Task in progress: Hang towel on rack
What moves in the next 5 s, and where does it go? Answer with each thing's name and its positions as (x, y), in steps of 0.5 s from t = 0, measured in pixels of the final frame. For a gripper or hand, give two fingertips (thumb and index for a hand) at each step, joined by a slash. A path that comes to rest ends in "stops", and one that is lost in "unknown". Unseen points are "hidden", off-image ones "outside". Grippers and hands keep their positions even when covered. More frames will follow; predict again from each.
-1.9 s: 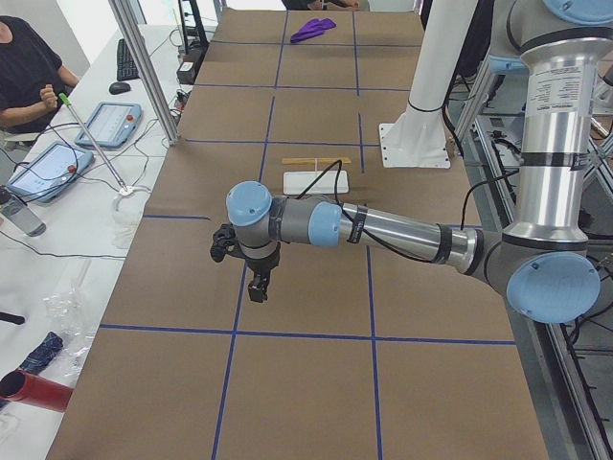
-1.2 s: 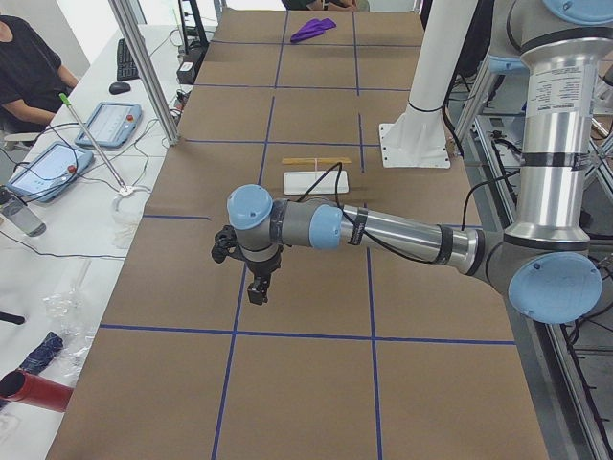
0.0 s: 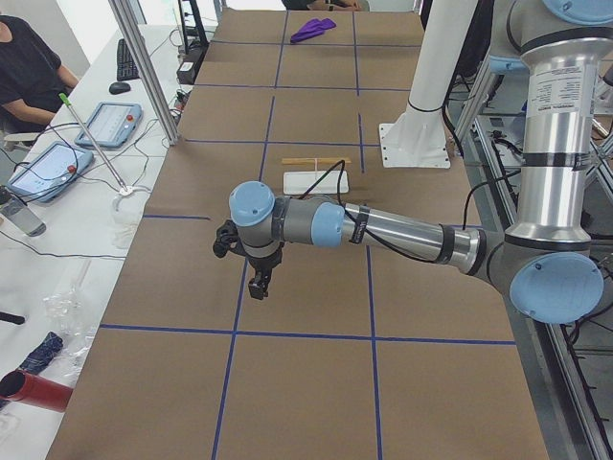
purple towel: (312, 30) (312, 30) (312, 30) (312, 30) (312, 30) (312, 29) (312, 27) (316, 31) (322, 39) (323, 53) (323, 69)
robot's left gripper: (264, 294)/(277, 263) (263, 296)/(275, 266) (263, 296)/(275, 265) (262, 294)/(275, 264) (262, 294)/(275, 263) (262, 295)/(275, 264) (264, 289)/(276, 258) (261, 277)/(274, 247) (253, 247)/(265, 217) (259, 198)/(266, 169) (270, 148)/(271, 121)
robot's right gripper: (332, 9)/(328, 2) (331, 12)/(328, 4) (331, 17)/(327, 10) (328, 19)/(325, 12) (330, 21)/(328, 14) (331, 21)/(330, 18) (325, 12)/(325, 12) outside (324, 5)/(324, 5) (319, 28)/(319, 28) (324, 50)/(324, 50)

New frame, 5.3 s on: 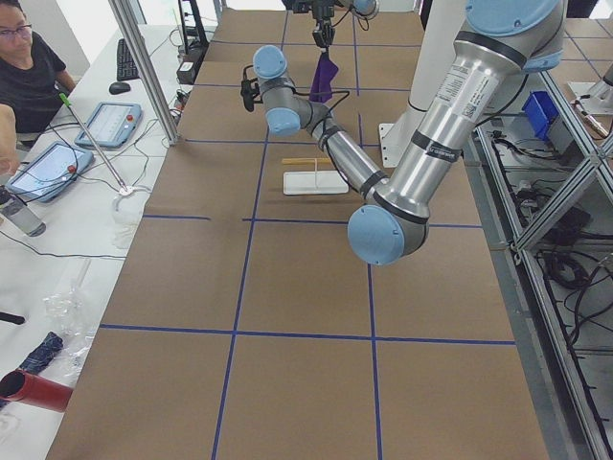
purple towel: (324, 79) (324, 88) (323, 96) (322, 99) (321, 102) (320, 104) (320, 104) (320, 104) (317, 112) (310, 129) (303, 145)
hand on the left: (18, 161)/(12, 172) (19, 129)/(20, 139) (22, 102)/(27, 111) (31, 91)/(37, 98) (40, 80)/(47, 85) (45, 73)/(53, 78) outside outside outside outside outside
robot's left gripper: (285, 123)/(282, 98) (306, 109)/(298, 86) (319, 97)/(307, 77) (322, 90)/(310, 71) (327, 86)/(316, 70) (328, 82)/(319, 68) (325, 78)/(322, 73) (324, 76)/(323, 74) (322, 75)/(322, 74) (322, 88)/(322, 87) (315, 110)/(314, 109)
robot's right gripper: (326, 60)/(326, 60) (327, 65)/(328, 65) (328, 68)/(327, 68) (326, 71)/(326, 71) (327, 72)/(327, 72) (327, 72)/(327, 72) (327, 71)/(327, 71) (327, 71)/(327, 71) (329, 70)/(325, 68) (333, 53)/(327, 49) (326, 37)/(324, 34)

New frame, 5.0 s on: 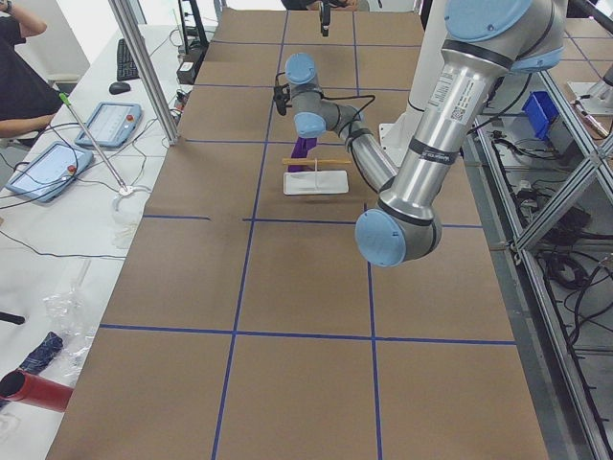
purple towel: (303, 147) (302, 154) (301, 161) (301, 166) stops
hand on the left: outside outside outside (44, 63)/(53, 68) (42, 59)/(54, 63) (41, 55)/(54, 59) (51, 59)/(63, 63) (71, 69)/(80, 75) (81, 74)/(87, 82) stops
hand on the right: outside outside outside outside outside outside outside (147, 17)/(153, 11) (141, 22)/(147, 17) (129, 32)/(134, 27) (119, 39)/(125, 34)
robot's left gripper: (314, 113)/(313, 112) (304, 155)/(304, 154) (303, 169)/(303, 168) (301, 177)/(302, 172) (298, 194)/(301, 172) (262, 236)/(275, 211) (226, 298)/(245, 270) (234, 312)/(249, 280) (251, 309)/(262, 277) (259, 315)/(269, 282) (262, 316)/(272, 283)
robot's right gripper: (326, 37)/(324, 33) (325, 35)/(323, 31) (323, 32)/(322, 28) (323, 28)/(322, 24) (321, 19)/(324, 15) (320, 11)/(321, 4) outside stops

